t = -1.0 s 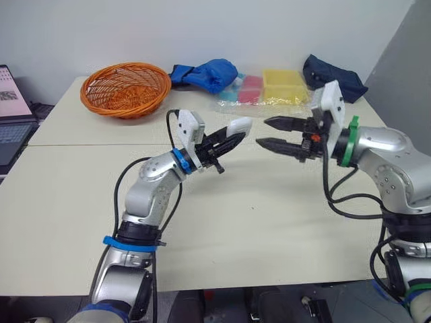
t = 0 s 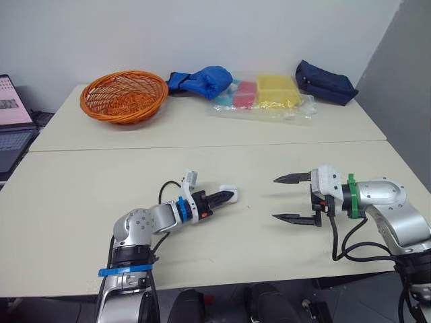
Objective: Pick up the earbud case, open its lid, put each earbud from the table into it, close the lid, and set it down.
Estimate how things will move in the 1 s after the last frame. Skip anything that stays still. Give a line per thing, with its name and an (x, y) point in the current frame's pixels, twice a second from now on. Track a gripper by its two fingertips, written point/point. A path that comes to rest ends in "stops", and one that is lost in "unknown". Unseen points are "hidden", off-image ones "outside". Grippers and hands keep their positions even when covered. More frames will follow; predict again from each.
left gripper: (234, 193)/(230, 194) (227, 192)/(223, 194) (155, 198)/(135, 186)
right gripper: (273, 181)/(271, 215) (270, 176)/(269, 211) (280, 174)/(279, 205)

